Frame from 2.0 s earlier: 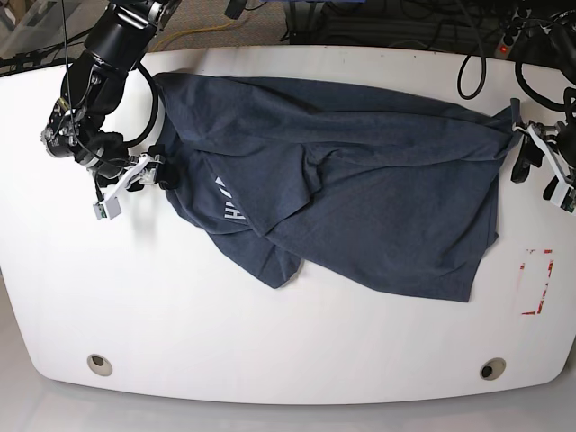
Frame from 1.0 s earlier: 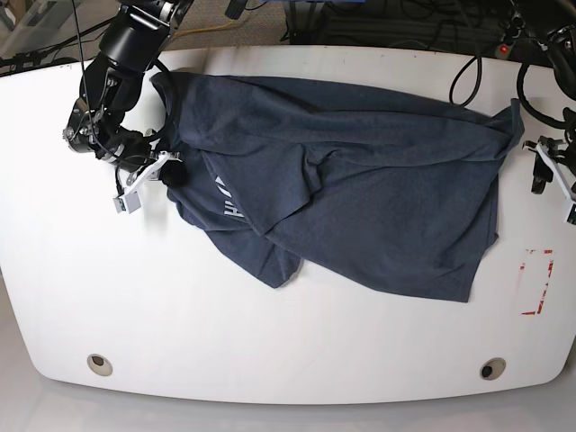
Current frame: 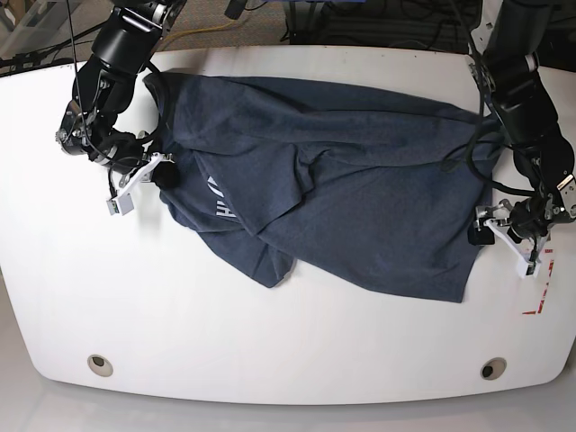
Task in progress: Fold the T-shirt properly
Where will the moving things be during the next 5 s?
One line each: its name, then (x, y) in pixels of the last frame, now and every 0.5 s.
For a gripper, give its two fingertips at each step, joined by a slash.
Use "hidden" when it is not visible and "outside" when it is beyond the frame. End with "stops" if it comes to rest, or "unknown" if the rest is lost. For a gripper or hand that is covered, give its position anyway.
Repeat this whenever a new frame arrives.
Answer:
navy T-shirt with white lettering: (332, 178) (332, 178) (331, 179) (327, 187) (323, 230) (320, 319) (315, 356) (311, 299) (305, 222) (310, 183) (318, 159)
robot's left gripper: (511, 248)/(476, 249) (490, 248)/(458, 250) (459, 250)/(452, 250) (473, 252)/(472, 252) (496, 284)/(494, 283) (540, 372)/(538, 371) (573, 427)/(571, 427) (524, 348)/(522, 348) (505, 237)/(504, 236) (504, 167)/(503, 167) (520, 152)/(498, 138)
robot's right gripper: (172, 184)/(170, 184) (171, 184)/(170, 184) (171, 185)/(170, 185) (152, 212)/(150, 212) (116, 274)/(114, 274) (93, 370)/(91, 370) outside (78, 319)/(77, 320) (107, 209)/(105, 209) (120, 142)/(119, 142) (139, 104)/(117, 112)

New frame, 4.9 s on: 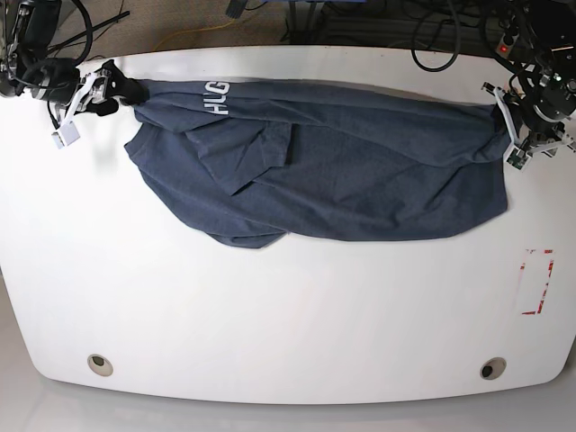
navy T-shirt with white lettering: (318, 160) (317, 155) (315, 150) (306, 144) (296, 138) stops
robot's left gripper: (520, 152)/(499, 139) (539, 172)/(516, 161) (507, 165)/(485, 151) (526, 154)/(507, 138) (521, 142)/(503, 124) (531, 182)/(508, 170) (531, 168)/(509, 158) (532, 170)/(510, 159) (535, 181)/(512, 170) (535, 204)/(512, 204) (515, 194)/(481, 197)
robot's right gripper: (138, 104)/(116, 112) (142, 107)/(121, 117) (172, 86)/(153, 92) (152, 83)/(138, 89) (130, 103)/(116, 110) (131, 146)/(109, 156) (122, 200)/(95, 205) (148, 201)/(122, 201) (158, 212)/(138, 209) (153, 208)/(153, 208) (152, 211)/(152, 211)

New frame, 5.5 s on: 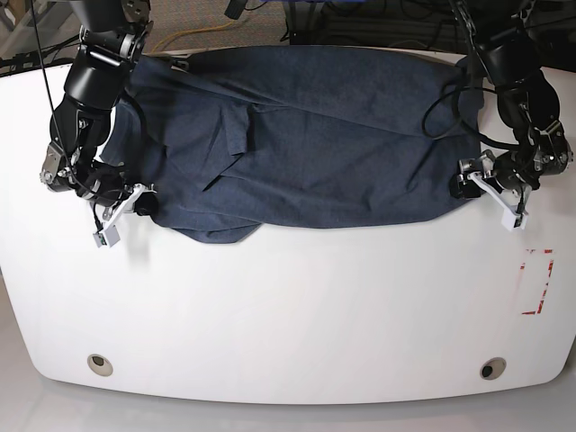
navy T-shirt with white lettering: (295, 139) (295, 140) (297, 167) (304, 236) (326, 350) (357, 342) (369, 311) (374, 297) (378, 292) stops
robot's left gripper: (489, 195)/(458, 199) (470, 199)/(469, 200) (488, 245)/(487, 245) (511, 312)/(510, 312) (562, 405)/(561, 405) (567, 383)/(566, 383) (515, 250)/(514, 250) (525, 204)/(524, 204) (519, 173)/(518, 172) (517, 163)/(516, 163) (517, 164)/(516, 164)
robot's right gripper: (152, 212)/(151, 212) (149, 220)/(149, 220) (143, 241)/(143, 241) (113, 320)/(112, 320) outside (61, 385)/(61, 385) (99, 254)/(98, 254) (148, 246)/(115, 250) (192, 272)/(163, 270) (228, 284)/(202, 278) (236, 289)/(236, 289)

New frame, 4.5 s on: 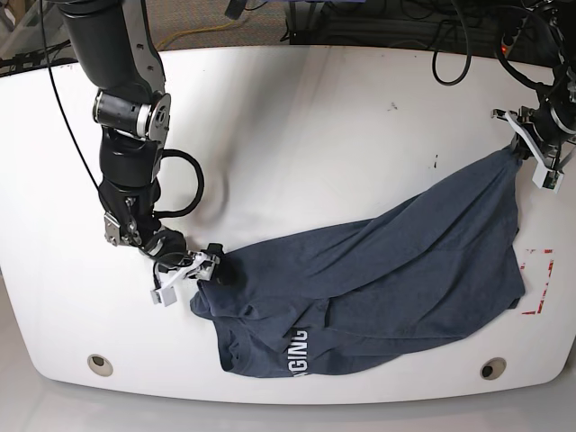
navy T-shirt with white lettering: (380, 289) (381, 289) (351, 283) (329, 244) (320, 220) stops
robot's left gripper: (517, 163)/(516, 163) (517, 164)/(516, 164) (524, 198)/(523, 198) (518, 161)/(518, 160) (526, 150)/(514, 145) (525, 152)/(507, 143) (518, 151)/(500, 141) (519, 158)/(501, 148) (533, 181)/(500, 175) (517, 206)/(488, 209) (494, 215)/(465, 215)
robot's right gripper: (228, 284)/(202, 278) (236, 289)/(236, 289) (179, 294)/(179, 294) (150, 219)/(150, 219) (173, 153)/(154, 160) (157, 184)/(126, 198) (173, 184)/(145, 197) (174, 200)/(173, 200) (164, 198)/(163, 199) (166, 200)/(165, 200) (170, 199)/(169, 199)

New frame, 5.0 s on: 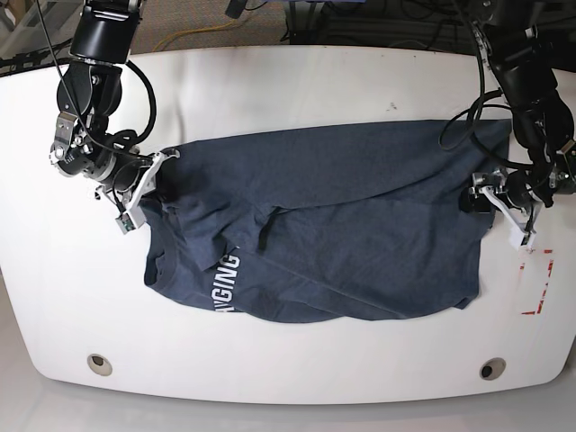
navy T-shirt with white lettering: (320, 220) (320, 220) (320, 220) (320, 220) (320, 220) (320, 220) (320, 220) (320, 219) (326, 238) (317, 283) (320, 347)
robot's left gripper: (494, 215)/(465, 215) (483, 215)/(456, 215) (471, 219)/(444, 213) (465, 210)/(438, 204) (476, 209)/(449, 203) (475, 198)/(455, 194) (457, 197)/(454, 197) (458, 194)/(457, 194) (471, 239)/(470, 239) (499, 328)/(498, 327) (556, 410)/(555, 410)
robot's right gripper: (170, 199)/(169, 199) (171, 199)/(170, 199) (171, 200)/(170, 201) (171, 200)/(170, 200) (171, 199)/(170, 200) (171, 199)/(170, 200) (172, 199)/(170, 200) (165, 194)/(164, 195) (145, 254)/(144, 254) (101, 353)/(100, 353) outside

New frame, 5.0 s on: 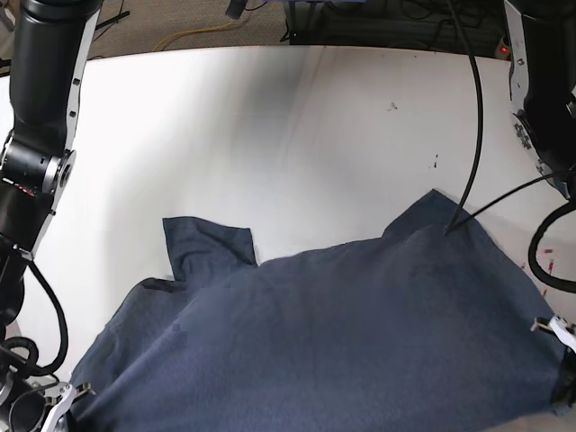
navy T-shirt with white lettering: (320, 347) (313, 325) (306, 304) (303, 266) (302, 224) (297, 199) (293, 184) stops
robot's left gripper: (556, 410)/(555, 410) outside (542, 367)/(541, 367) (517, 247)/(516, 247) (517, 168)/(516, 168) (507, 116)/(506, 115) (520, 94)/(520, 94) (503, 126)/(502, 126) (495, 178)/(475, 169) (419, 182)/(401, 173) (419, 157)/(401, 147)
robot's right gripper: outside outside (76, 367)/(75, 368) (109, 256)/(108, 257) (121, 182)/(119, 182) (134, 127)/(133, 127) (135, 96)/(134, 96) (147, 110)/(119, 117) (112, 179)/(84, 181) (113, 257)/(91, 253) (138, 253)/(118, 246)

